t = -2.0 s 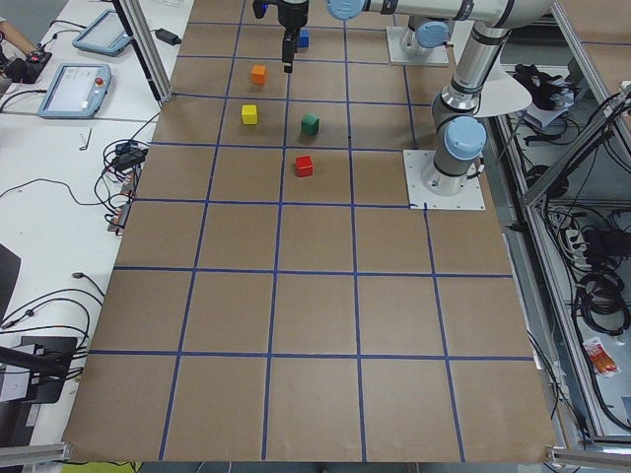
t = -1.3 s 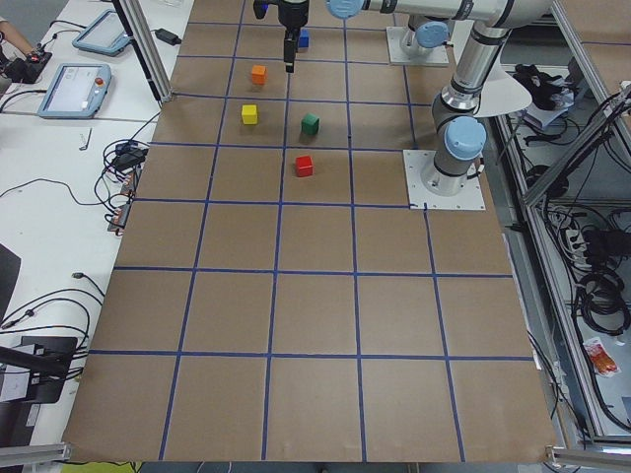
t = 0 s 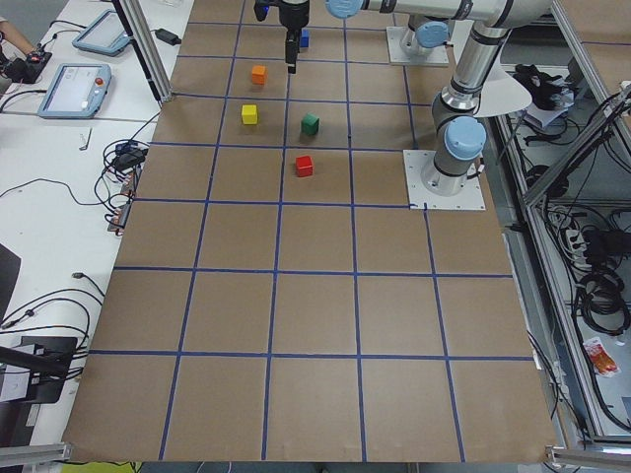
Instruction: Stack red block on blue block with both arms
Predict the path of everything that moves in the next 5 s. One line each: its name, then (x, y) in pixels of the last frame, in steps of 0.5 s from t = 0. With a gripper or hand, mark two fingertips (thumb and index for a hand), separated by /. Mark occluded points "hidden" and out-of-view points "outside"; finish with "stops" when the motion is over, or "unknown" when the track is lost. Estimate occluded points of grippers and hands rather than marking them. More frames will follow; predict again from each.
red block: (304, 166) (304, 166) (304, 166) (304, 166) (304, 166) (304, 167) (300, 154) (290, 120) (280, 86) (280, 89) (281, 94)
right gripper: (292, 73)/(292, 64) (290, 88)/(289, 79) (287, 103)/(287, 93) (292, 136)/(292, 126) (299, 172)/(299, 161) (302, 173)/(302, 164) (300, 160)/(300, 151) (290, 125)/(290, 117) (280, 91)/(280, 83) (280, 94)/(280, 86) (281, 99)/(281, 91)
person's hand: (38, 49)/(36, 54) outside outside outside (20, 35)/(18, 42) (30, 42)/(30, 48) (35, 45)/(36, 51) (35, 45)/(35, 51) (35, 44)/(35, 50) (37, 47)/(35, 52) (38, 49)/(36, 54)

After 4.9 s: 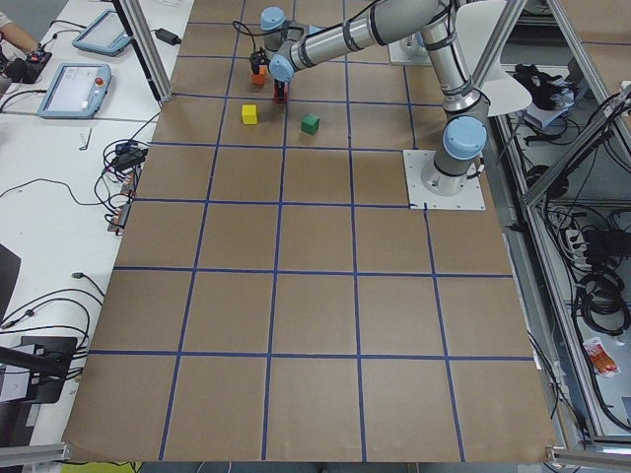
right gripper: (280, 99)/(280, 91) (283, 100)/(283, 91) (283, 99)/(283, 88) (276, 91)/(276, 81) (277, 86)/(277, 76) (283, 82)/(283, 72) (289, 78)/(289, 69) stops
left gripper: outside outside outside outside outside outside (282, 68)/(279, 59) (285, 80)/(281, 71) (288, 93)/(283, 84) (289, 98)/(283, 90) (287, 91)/(282, 84)

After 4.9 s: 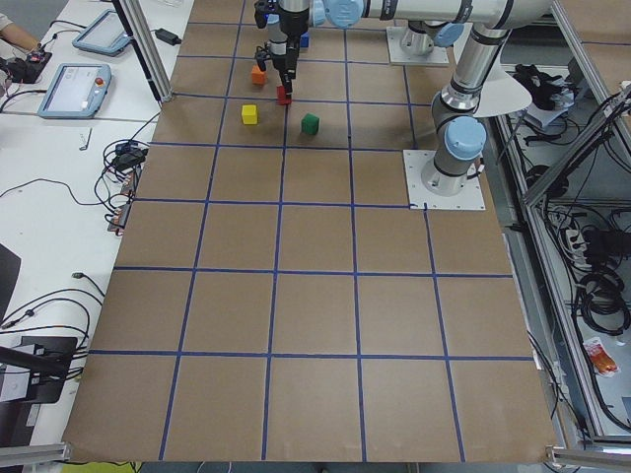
red block: (284, 95) (280, 65) hidden hidden hidden (303, 27) stops
left gripper: (288, 98)/(283, 91) (284, 68)/(280, 62) (289, 50)/(285, 44) (294, 34)/(291, 27) (299, 25)/(296, 18) (303, 29)/(300, 23) stops

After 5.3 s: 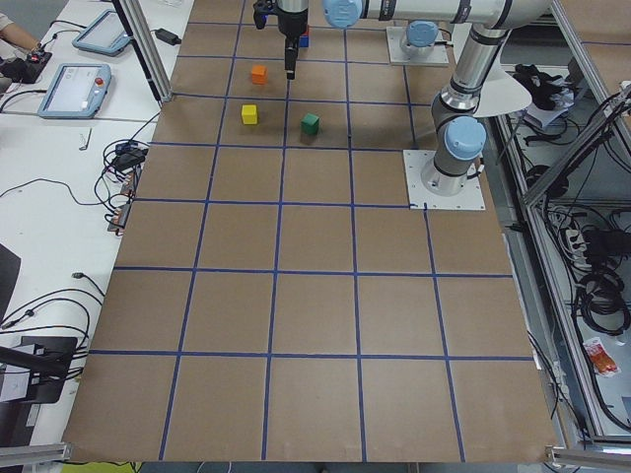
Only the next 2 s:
left gripper: (303, 32)/(300, 23) (299, 17)/(296, 9) outside outside outside

